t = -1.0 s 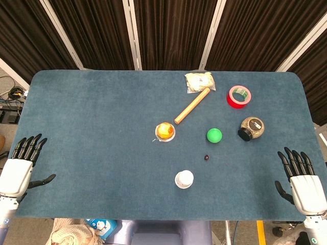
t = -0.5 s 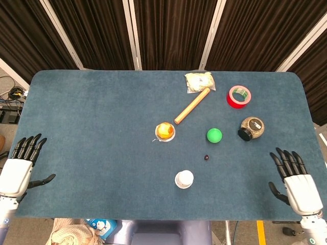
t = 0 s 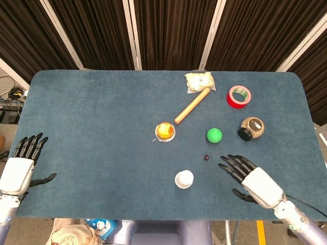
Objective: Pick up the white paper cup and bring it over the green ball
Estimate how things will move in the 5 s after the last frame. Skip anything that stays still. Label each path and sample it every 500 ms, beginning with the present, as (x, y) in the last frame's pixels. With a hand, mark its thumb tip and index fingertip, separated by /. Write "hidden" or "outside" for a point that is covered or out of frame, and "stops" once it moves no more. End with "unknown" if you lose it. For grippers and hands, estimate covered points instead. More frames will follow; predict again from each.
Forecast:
white paper cup: (184, 179) (184, 179) (184, 179) (184, 179) (185, 179) (185, 180) (192, 171) (204, 160) (210, 157) stops
right robot hand: (233, 190)/(219, 164) (217, 196)/(198, 173) (209, 194)/(189, 173) (204, 193)/(184, 172) (197, 191)/(179, 171) (194, 188)/(180, 173) (200, 178)/(188, 165) (211, 167)/(201, 152) (216, 164)/(207, 149) (226, 164)/(214, 142) (267, 170)/(265, 142)

